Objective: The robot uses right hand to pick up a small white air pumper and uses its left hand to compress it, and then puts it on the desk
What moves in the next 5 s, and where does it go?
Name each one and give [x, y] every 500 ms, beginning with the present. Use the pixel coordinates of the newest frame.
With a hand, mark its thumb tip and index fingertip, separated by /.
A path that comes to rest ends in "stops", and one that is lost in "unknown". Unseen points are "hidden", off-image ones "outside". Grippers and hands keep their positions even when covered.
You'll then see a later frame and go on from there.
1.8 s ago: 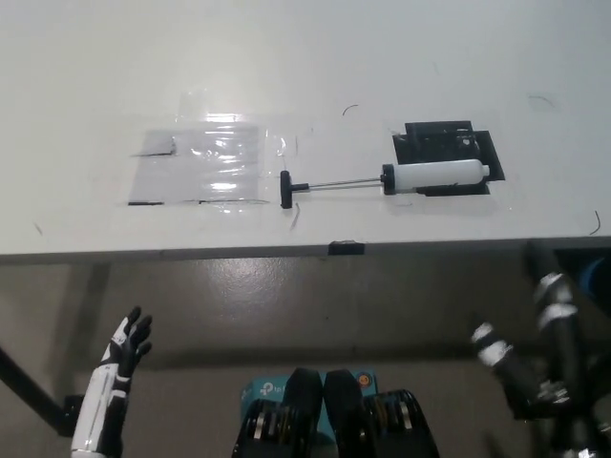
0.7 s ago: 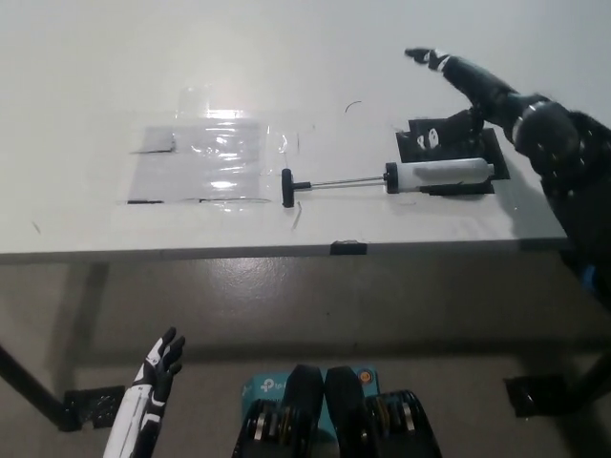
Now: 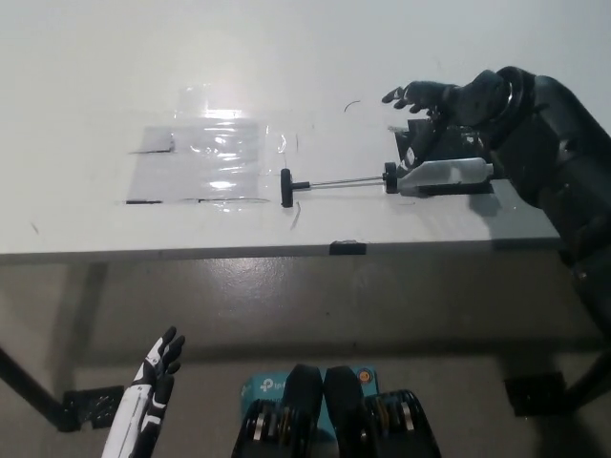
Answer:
white air pump with black handle: [396, 177] [396, 177] [396, 177] [396, 177] [391, 169] [387, 152] [379, 131] [356, 137] [330, 189] [325, 240] [328, 268]
left robot hand: [168, 376]/[173, 328] [162, 372]/[167, 325] [158, 369]/[165, 323] [159, 369]/[166, 323] [158, 364]/[166, 319] [146, 362]/[159, 317] [136, 358]/[152, 312] [122, 345]/[140, 295] [93, 303]/[114, 243] [89, 232]/[107, 164] [134, 198]/[150, 131]
right robot hand: [399, 174]/[383, 100] [406, 187]/[386, 114] [418, 199]/[395, 128] [429, 205]/[407, 138] [418, 182]/[414, 134] [415, 173]/[416, 130] [411, 161]/[408, 119] [395, 170]/[377, 124] [375, 212]/[345, 165] [382, 254]/[336, 210] [389, 276]/[335, 239]

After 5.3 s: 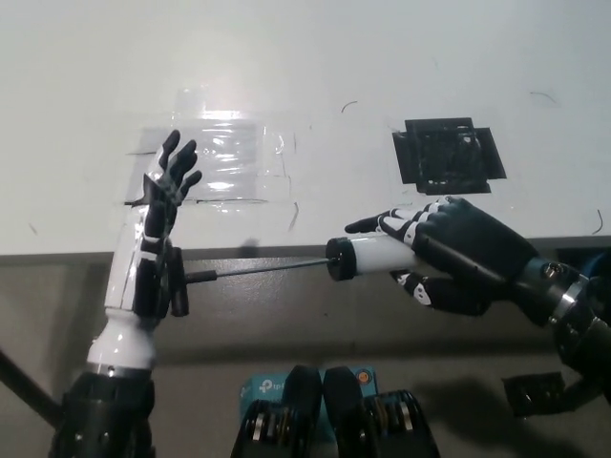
white air pump with black handle: [333, 260] [327, 262] [317, 265] [307, 273] [313, 289] [341, 259] [403, 186] [435, 139] [439, 162] [441, 166] [441, 167]
left robot hand: [158, 202]/[176, 132] [152, 217]/[171, 147] [166, 217]/[185, 144] [210, 219]/[223, 144] [244, 233]/[252, 156] [153, 254]/[161, 181] [61, 308]/[72, 242] [106, 389]/[117, 333] [119, 398]/[129, 343] [127, 396]/[138, 341] [135, 364]/[147, 309]
right robot hand: [391, 272]/[346, 229] [384, 274]/[339, 232] [363, 279]/[316, 229] [332, 290]/[286, 240] [335, 303]/[302, 263] [363, 276]/[317, 226] [422, 210]/[377, 152] [447, 164]/[423, 117] [438, 201]/[410, 136] [440, 164]/[430, 65] [442, 177]/[474, 49]

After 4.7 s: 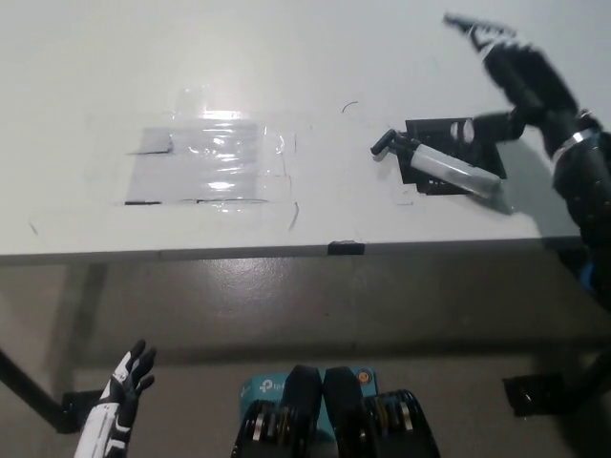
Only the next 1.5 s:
left robot hand: [131, 396]/[142, 341] [138, 343]/[149, 288] [139, 323]/[150, 269] [137, 341]/[148, 292]
right robot hand: [441, 131]/[445, 18] [442, 207]/[493, 69] [431, 307]/[501, 191] [392, 374]/[448, 272]

